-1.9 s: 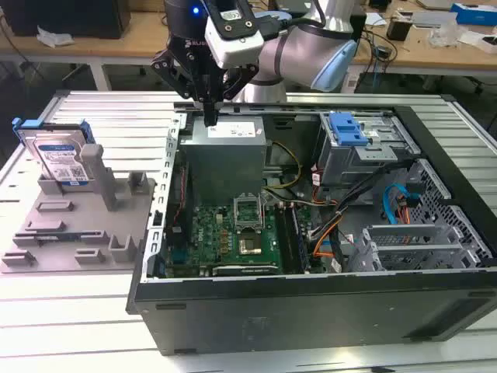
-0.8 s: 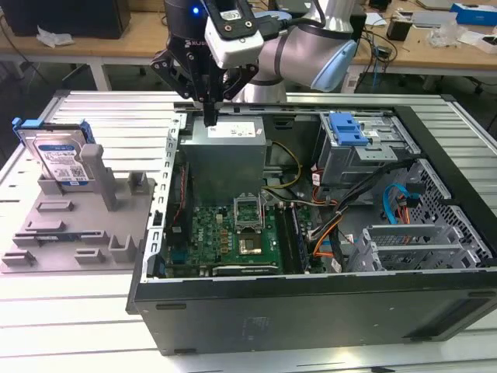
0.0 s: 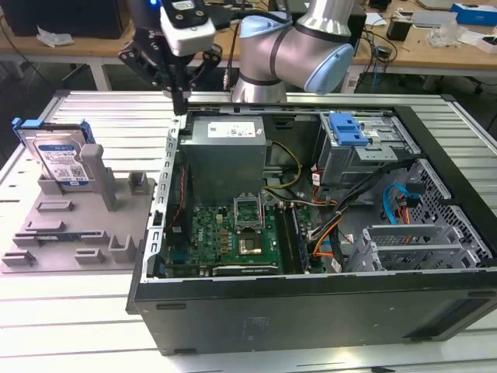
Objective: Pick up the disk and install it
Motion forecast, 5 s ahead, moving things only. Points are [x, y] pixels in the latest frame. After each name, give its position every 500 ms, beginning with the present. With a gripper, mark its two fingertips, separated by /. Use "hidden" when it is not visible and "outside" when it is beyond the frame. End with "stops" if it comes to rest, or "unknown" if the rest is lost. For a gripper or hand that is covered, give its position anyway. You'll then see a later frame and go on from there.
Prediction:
gripper: [180, 115]/[180, 115] [162, 113]/[162, 113] [141, 113]/[141, 113] [124, 112]/[124, 112] [111, 109]/[111, 109] [99, 106]/[99, 106] [85, 103]/[84, 103] [71, 102]/[70, 102] [68, 102]/[67, 102] [65, 102]/[65, 102] [61, 101]/[61, 101]

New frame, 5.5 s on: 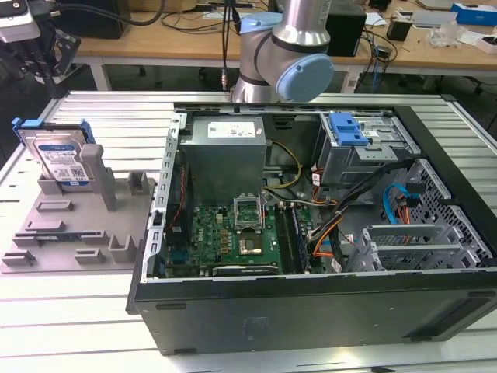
gripper: [59, 101]/[59, 101] [57, 101]/[57, 101] [56, 101]/[55, 101] [54, 101]/[53, 101] [53, 101]/[52, 101] [57, 100]/[46, 102] [61, 98]/[40, 103] [60, 98]/[39, 104] stops

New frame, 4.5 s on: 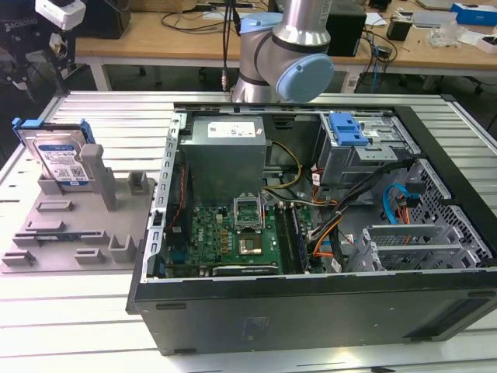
gripper: [60, 96]/[36, 106] [59, 96]/[36, 107] [57, 97]/[37, 108] [56, 98]/[37, 110] [55, 98]/[37, 111] [57, 99]/[40, 111] [61, 99]/[46, 112] [61, 100]/[47, 113] [58, 100]/[46, 114] [48, 101]/[36, 115] [42, 104]/[30, 118]

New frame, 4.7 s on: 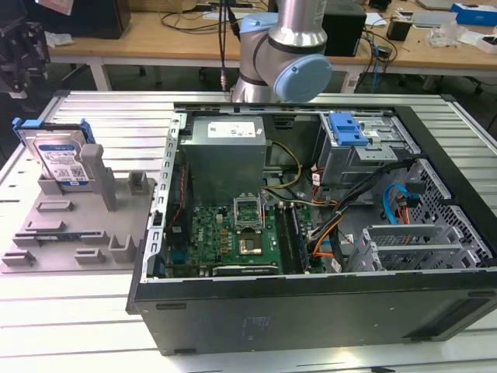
gripper: [45, 102]/[33, 116] [41, 107]/[29, 121] [38, 111]/[27, 125] [36, 115]/[25, 129] [39, 121]/[28, 135] [40, 124]/[30, 138] [41, 125]/[31, 140] [42, 127]/[32, 141] [43, 128]/[34, 143] stops

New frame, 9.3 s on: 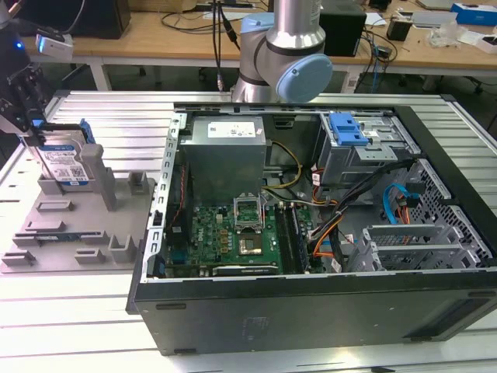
hard disk in blue caddy: [60, 155] [60, 155] [60, 155] [60, 155] [60, 155] [60, 155] [59, 154] [57, 149] [53, 141] [48, 130] [42, 119]
gripper: [44, 139]/[37, 151] [44, 140]/[38, 150] [44, 141]/[38, 151] [44, 141]/[38, 151] [44, 141]/[38, 151] [44, 141]/[38, 151] [44, 141]/[38, 150] [40, 134]/[34, 144] [35, 125]/[28, 135] [29, 113]/[21, 123] [22, 101]/[14, 111]

